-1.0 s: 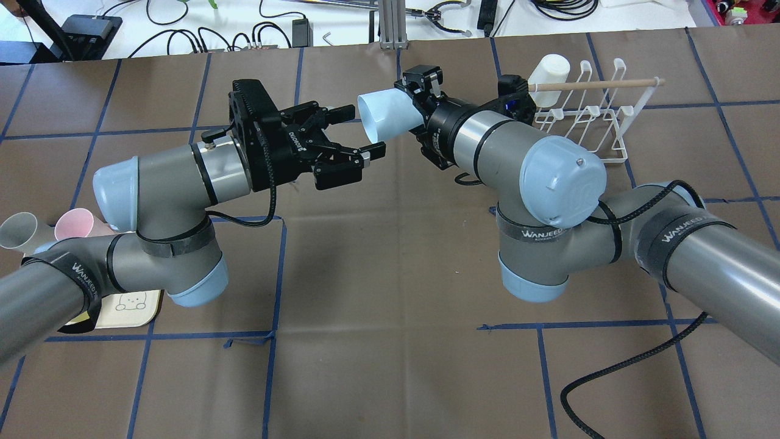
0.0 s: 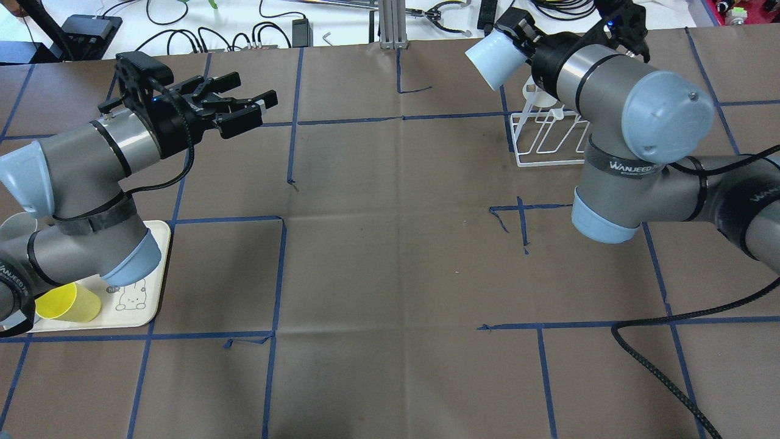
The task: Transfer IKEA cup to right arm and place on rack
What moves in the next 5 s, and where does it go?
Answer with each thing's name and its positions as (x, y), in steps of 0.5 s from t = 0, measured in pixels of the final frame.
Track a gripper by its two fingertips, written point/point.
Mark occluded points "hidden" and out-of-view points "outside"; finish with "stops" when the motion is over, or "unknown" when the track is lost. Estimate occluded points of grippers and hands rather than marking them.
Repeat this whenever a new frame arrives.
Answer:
light blue cup: (497, 57) (553, 38) (609, 19) (636, 15) (630, 34) (627, 49) (616, 75) (613, 82) (613, 82) hidden (613, 82)
robot's left gripper: (239, 76)/(273, 93) (212, 58)/(252, 64) (202, 82)/(251, 79) (185, 140)/(241, 131) (169, 150)/(229, 144) (170, 149)/(230, 143) (177, 150)/(236, 145) stops
robot's right gripper: (504, 23)/(525, 50) (574, 13)/(604, 28) outside outside (619, 13)/(652, 11) (615, 28)/(647, 26) (608, 38)/(653, 35) (608, 27)/(655, 24) (567, 51)/(615, 49) (522, 102)/(573, 104) (536, 168)/(596, 169)

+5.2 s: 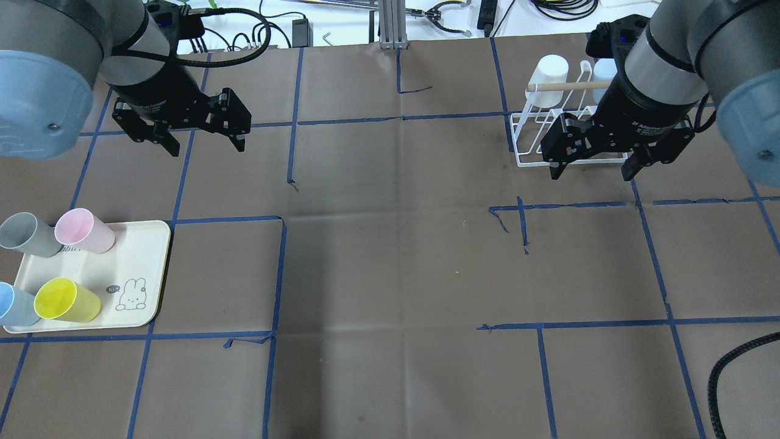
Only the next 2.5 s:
robot's right gripper: (553, 175)/(618, 176) (542, 174)/(609, 174) (538, 180)/(605, 179) stops

